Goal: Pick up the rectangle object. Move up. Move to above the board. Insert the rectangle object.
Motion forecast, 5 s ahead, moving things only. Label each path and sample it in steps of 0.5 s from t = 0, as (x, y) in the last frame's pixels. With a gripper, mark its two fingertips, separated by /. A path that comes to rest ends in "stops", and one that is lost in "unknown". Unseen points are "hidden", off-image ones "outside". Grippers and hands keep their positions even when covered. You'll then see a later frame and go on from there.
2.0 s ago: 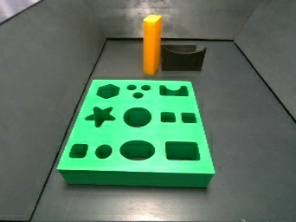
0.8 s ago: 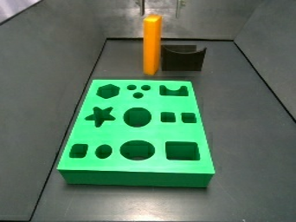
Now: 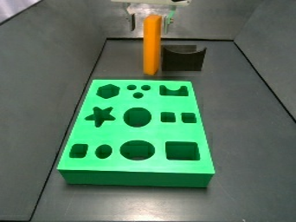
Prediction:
orange rectangular peg: (152, 44) (148, 44) (148, 45) (148, 46) (149, 42) (144, 25) (135, 14) (133, 9) (138, 10) (143, 13) (141, 16)
gripper: (165, 33)/(136, 31) (157, 33)/(144, 32) (157, 34)/(144, 33) (157, 35)/(144, 34) (159, 29)/(145, 28) (157, 11)/(142, 11) outside outside outside outside outside

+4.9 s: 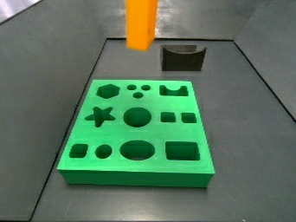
orange rectangular peg: (141, 15) (139, 21) (138, 28) (143, 41) (158, 59) (174, 74) (192, 87) (197, 92) (193, 98) (188, 106) (187, 108)
gripper: outside outside (153, 3)/outside (150, 23)/(141, 13) (169, 52)/(161, 38) (173, 75)/(171, 57) (195, 92)/(194, 70) (210, 91)/(205, 70) (205, 97)/(201, 76) (199, 106)/(196, 85) (199, 108)/(195, 87)

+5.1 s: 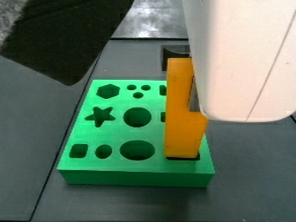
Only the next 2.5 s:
orange rectangular peg: (187, 108) (188, 108) (193, 109) (189, 116) (185, 124) (182, 130)
gripper: (199, 108)/(195, 87) (201, 107)/(196, 87) (207, 108)/(201, 87) (206, 110)/(201, 89) (200, 114)/(194, 93) (195, 135)/(190, 115)

